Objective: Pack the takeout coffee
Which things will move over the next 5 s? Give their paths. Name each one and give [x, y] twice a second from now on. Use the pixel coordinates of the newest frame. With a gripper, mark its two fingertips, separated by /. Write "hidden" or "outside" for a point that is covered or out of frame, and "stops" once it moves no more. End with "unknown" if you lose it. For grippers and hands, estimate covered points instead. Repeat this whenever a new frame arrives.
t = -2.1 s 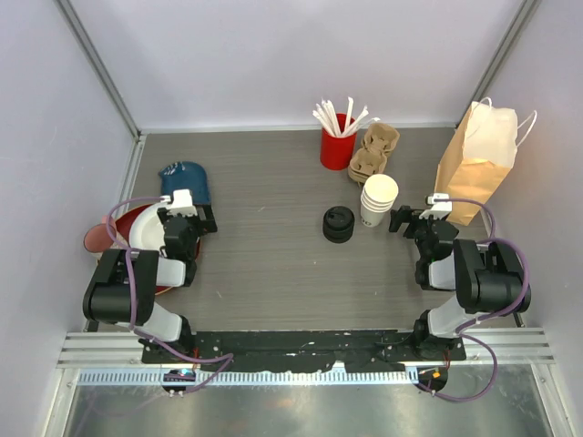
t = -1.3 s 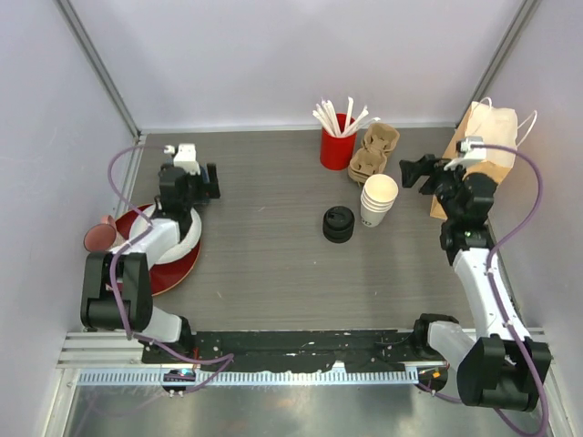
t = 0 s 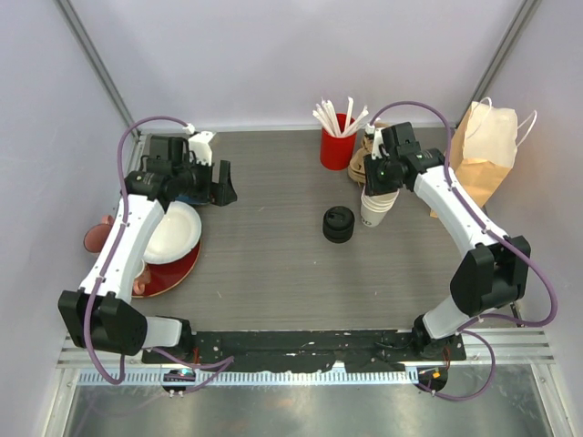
white paper cup: [378, 196] [380, 195] [379, 196] [387, 191] [342, 155] [284, 217] [268, 238] stops
white paper cup: [377, 200] [379, 199] [376, 200] [382, 198] [383, 196] [383, 196] [383, 196] [383, 196] [383, 196] [383, 194] [386, 185]
robot's left gripper: [211, 191]/[236, 197] [212, 193]/[236, 199] [212, 193]/[236, 199] [213, 193]/[237, 200] [204, 188]/[231, 195] [187, 192]/[216, 196] [186, 193]/[215, 198] [191, 194]/[219, 199] stops
robot's right gripper: [366, 193]/[372, 192] [367, 193]/[372, 192] [371, 189]/[371, 189] [380, 182]/[380, 182] [342, 152]/[342, 152] [270, 228]/[270, 228] [263, 249]/[264, 242] [300, 193]/[314, 178] [362, 193]/[380, 185] [368, 195]/[374, 192] [371, 192]/[372, 192]

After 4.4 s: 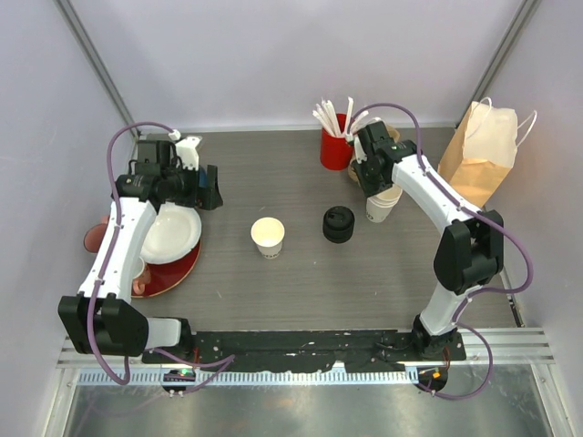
white paper cup: [383, 196] [385, 187] [388, 179] [351, 198] [312, 227] [310, 241] stops
robot's right gripper: [368, 196]/[374, 193] [371, 193]/[372, 193] [375, 186]/[376, 185] [346, 158]/[347, 157] [312, 241]/[312, 240] [306, 249]/[306, 248] [300, 252]/[306, 238] [324, 187]/[335, 181] [318, 211]/[330, 205] [320, 215]/[331, 210] [324, 217]/[331, 213]

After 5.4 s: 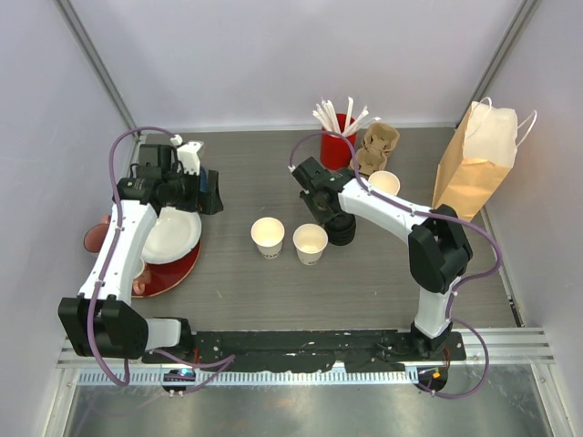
black cup lid: [340, 221] [340, 221] [341, 218] [342, 214] [340, 211] [305, 218] [272, 226] [270, 230] stops
robot's right gripper: [325, 220]/[331, 216] [327, 219]/[333, 215] [325, 220]/[332, 216] [330, 219]/[331, 219] [332, 208]/[333, 208] [292, 203]/[293, 203] [265, 231]/[265, 230] [263, 236]/[263, 235] [262, 239]/[262, 238] [261, 239]/[261, 238] [259, 243]/[262, 235]

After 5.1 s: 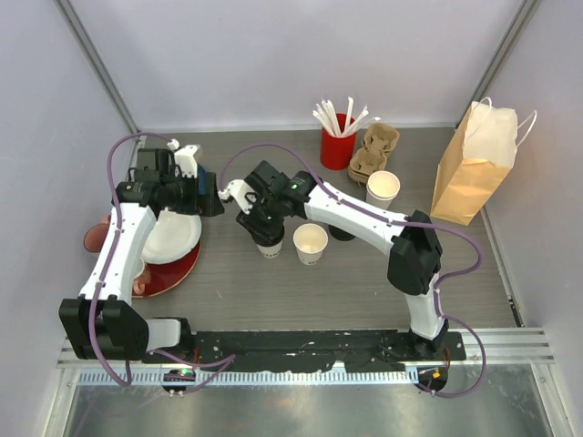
robot's left gripper: [197, 207]/[223, 209] [221, 213]/[232, 213] [241, 222]/[247, 223] [248, 224]/[252, 225] [251, 229]/[253, 228] [253, 227]/[254, 227] [252, 225]/[253, 225] [247, 228]/[251, 229] [245, 219]/[251, 219] [256, 216]/[264, 218] [251, 219]/[260, 221]
robot's right gripper: [257, 243]/[261, 234] [265, 220]/[273, 213] [271, 220]/[280, 215] [271, 223]/[279, 219] [272, 222]/[278, 219] [275, 223]/[278, 222] [274, 221]/[276, 220] [271, 224]/[275, 221] [271, 217]/[281, 211] [277, 233]/[287, 230] [272, 231]/[277, 229]

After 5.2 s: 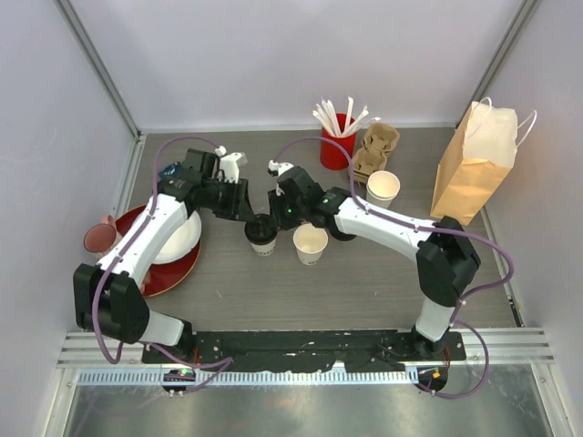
robot's left gripper: [246, 216]/[254, 218] [236, 218]/[245, 219] [239, 216]/[245, 216] [244, 219]/[249, 219] [245, 221]/[249, 220] [246, 219]/[249, 219] [242, 215]/[248, 215] [235, 222]/[240, 221] stops
robot's right gripper: [271, 225]/[276, 223] [262, 216]/[269, 212] [264, 216]/[272, 212] [262, 218]/[269, 215] [262, 219]/[268, 217] [265, 222]/[271, 219] [265, 220]/[273, 215] [270, 217]/[277, 214] [270, 221]/[275, 220] [270, 221]/[275, 220] [269, 217]/[277, 214]

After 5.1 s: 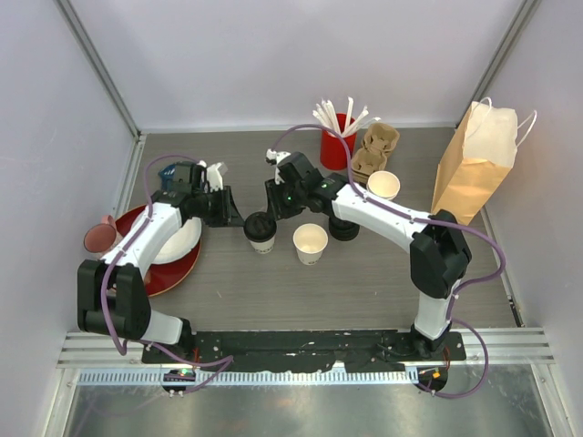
robot's left gripper: [239, 224]/[244, 223] [242, 226]/[245, 225] [245, 224]/[246, 223] [237, 219]/[241, 218] [231, 211]/[238, 211] [224, 208]/[234, 209] [221, 209]/[231, 209] stops
robot's right gripper: [268, 217]/[276, 214] [266, 219]/[271, 218] [268, 219]/[271, 218] [267, 217]/[274, 214] [276, 192]/[287, 188] [352, 191]/[366, 190] [354, 212]/[367, 210] [349, 213]/[356, 212] [350, 213]/[355, 212] stops

